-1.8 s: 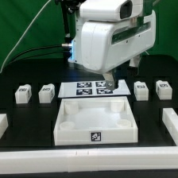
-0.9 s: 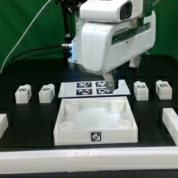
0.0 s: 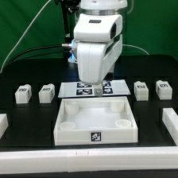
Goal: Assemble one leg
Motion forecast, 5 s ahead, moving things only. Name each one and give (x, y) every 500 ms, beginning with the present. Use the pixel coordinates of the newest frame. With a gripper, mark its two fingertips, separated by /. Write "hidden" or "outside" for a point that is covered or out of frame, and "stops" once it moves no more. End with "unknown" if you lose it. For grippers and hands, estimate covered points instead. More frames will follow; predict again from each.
white square tabletop: (95, 121) (95, 121) (95, 121) (95, 121) (91, 119) (89, 119) (89, 119) (108, 124) (129, 128) (130, 129) (130, 130)
gripper: (100, 93)/(107, 81) (101, 94)/(105, 81) (97, 101)/(97, 88) (101, 107)/(102, 93) (101, 100)/(102, 97) (101, 99)/(101, 98) (101, 99)/(101, 98) (117, 104)/(117, 102) (134, 107)/(134, 106) (135, 109)/(135, 107) (136, 113)/(134, 103)

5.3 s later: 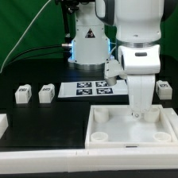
gripper: (136, 116)/(133, 101) (135, 106)/(134, 93) (131, 95)/(133, 83) (120, 95)/(137, 86) (129, 90)/(155, 86) (154, 85)/outside (157, 84)/outside (152, 83)/(176, 81) (156, 88)/outside (156, 92)/outside (154, 93)/(176, 92)

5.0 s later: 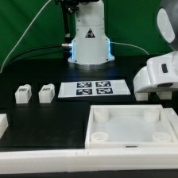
white table leg with tags: (164, 90) (165, 90) (165, 90) (165, 84) (164, 76) (163, 68) (165, 73) (158, 76) (152, 77) (153, 76) (158, 74)
gripper: (154, 93)/(176, 92) (151, 93)/(173, 91) (156, 93)/(173, 91) (160, 93)/(170, 92) (160, 83)/(170, 82) (157, 70)/(169, 70) (162, 75)/(174, 74) (150, 79)/(162, 77) (145, 77)/(158, 75) (144, 76)/(156, 74) (150, 74)/(164, 71)

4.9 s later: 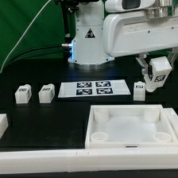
white table leg with tags: (158, 74) (158, 77) (156, 84) (164, 93) (163, 95) (164, 102) (165, 108) (166, 114) (166, 117) (165, 117) (164, 117)
gripper: (151, 73)/(164, 71) (150, 75)/(164, 72) (150, 80)/(164, 78) (156, 90)/(171, 88) (156, 91)/(171, 88) (157, 98)/(172, 96) (159, 106)/(175, 104) (159, 110)/(174, 108) (160, 114)/(174, 111) (159, 112)/(174, 110) (149, 112)/outside

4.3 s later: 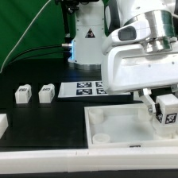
white square tabletop: (128, 129) (128, 130) (128, 130) (128, 130) (128, 130) (128, 130) (128, 130) (128, 130) (128, 130) (125, 130) (124, 130)
white table leg with tags: (165, 117) (165, 117) (164, 118) (163, 118) (163, 118) (163, 118) (163, 118) (163, 118) (163, 118) (161, 118) (161, 118)
gripper: (159, 113)/(174, 111) (151, 112)/outside (148, 111)/outside (144, 105)/(176, 101) (145, 107)/(176, 100) (145, 106)/outside (143, 114)/(176, 104) (145, 117)/outside (144, 118)/outside (150, 117)/(176, 109) (155, 115)/(170, 111)

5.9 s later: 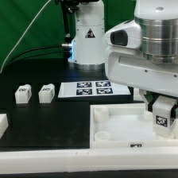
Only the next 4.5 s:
white square tabletop: (132, 128) (132, 130) (133, 132) (133, 132) (133, 132) (132, 131) (131, 131) (130, 131) (131, 131) (132, 132)
gripper: (155, 111)/(173, 115) (156, 110)/(167, 118) (158, 108)/(166, 119) (153, 106)/(176, 123) (148, 111)/outside (146, 116)/outside (145, 115)/outside (156, 115)/(173, 113) (156, 114)/(174, 114) (158, 112)/(174, 117)

